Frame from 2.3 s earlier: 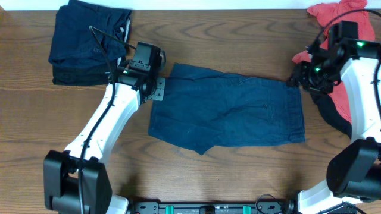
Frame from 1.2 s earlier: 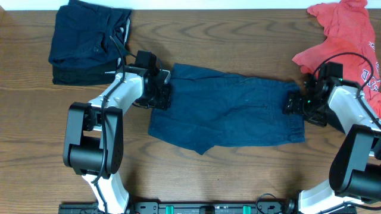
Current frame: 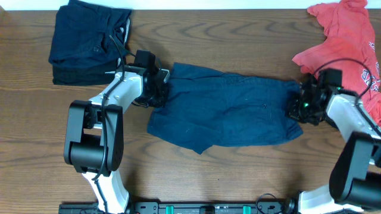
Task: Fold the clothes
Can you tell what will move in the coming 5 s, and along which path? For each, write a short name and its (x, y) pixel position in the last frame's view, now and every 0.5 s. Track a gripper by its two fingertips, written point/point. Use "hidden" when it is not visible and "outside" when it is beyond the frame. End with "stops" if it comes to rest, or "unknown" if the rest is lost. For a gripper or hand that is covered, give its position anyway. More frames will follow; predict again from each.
navy blue shorts: (223, 108) (208, 103) (198, 104) (192, 106) (189, 107) (186, 107) (186, 107) (188, 107) (190, 108) (176, 80) (162, 43)
robot's left gripper: (162, 102)/(162, 102) (162, 102)/(162, 102) (162, 102)/(162, 102) (162, 102)/(162, 102) (149, 104)/(154, 105) (137, 99)/(158, 101) (145, 105)/(166, 106) (155, 103)/(171, 104) (164, 106)/(165, 106) (158, 64)/(158, 64) (147, 24)/(147, 23)
robot's right gripper: (287, 112)/(287, 112) (246, 85)/(246, 85) (199, 94)/(199, 94) (177, 96)/(184, 93) (185, 90)/(195, 87) (208, 80)/(218, 78) (215, 79)/(226, 78) (215, 80)/(227, 78) (221, 77)/(233, 75) (229, 73)/(243, 72) (231, 75)/(245, 74)

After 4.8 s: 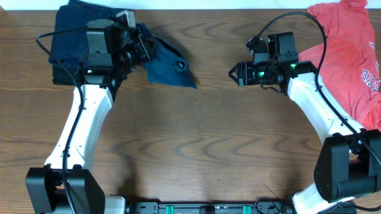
navy blue shorts: (165, 60) (157, 17) (114, 7) (96, 1) (98, 6) (100, 20) (93, 29) (93, 30) (93, 31) stops
robot's left gripper: (154, 38)/(154, 38) outside outside outside outside (76, 23)/(76, 23) (78, 63)/(92, 50) (67, 9)/(99, 6) outside (70, 28)/(96, 27) (65, 29)/(93, 28)
robot's right gripper: (230, 73)/(243, 73) (233, 76)/(247, 75) (233, 76)/(247, 75) (234, 76)/(249, 75) (235, 75)/(249, 74) (235, 75)/(250, 74) (235, 73)/(250, 72) (234, 71)/(250, 70) (234, 76)/(251, 75) (234, 76)/(252, 75) (231, 70)/(255, 68)

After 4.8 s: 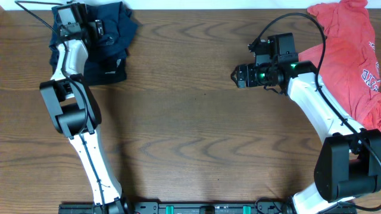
robot's left gripper: (69, 29)/(96, 28) (47, 21)/(80, 16) (34, 17)/(73, 8) (34, 18)/(74, 9) (34, 18)/(74, 9) (34, 18)/(74, 10) (34, 18)/(74, 10) (34, 18)/(74, 10) (34, 18)/(74, 10) (36, 22)/(75, 13) (23, 42)/(68, 30)
robot's right gripper: (231, 75)/(254, 73) (238, 52)/(266, 49) (243, 40)/(274, 35) (244, 41)/(275, 37) (265, 64)/(300, 55) (273, 115)/(307, 107) (271, 122)/(304, 115) stops

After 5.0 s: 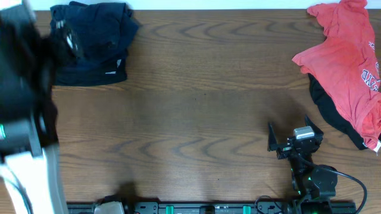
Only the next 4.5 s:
robot's left gripper: (23, 42)/(68, 30) (77, 89)/(113, 86) (101, 110)/(134, 112) (94, 114)/(128, 113) (95, 118)/(127, 116) (97, 122)/(128, 119) stops

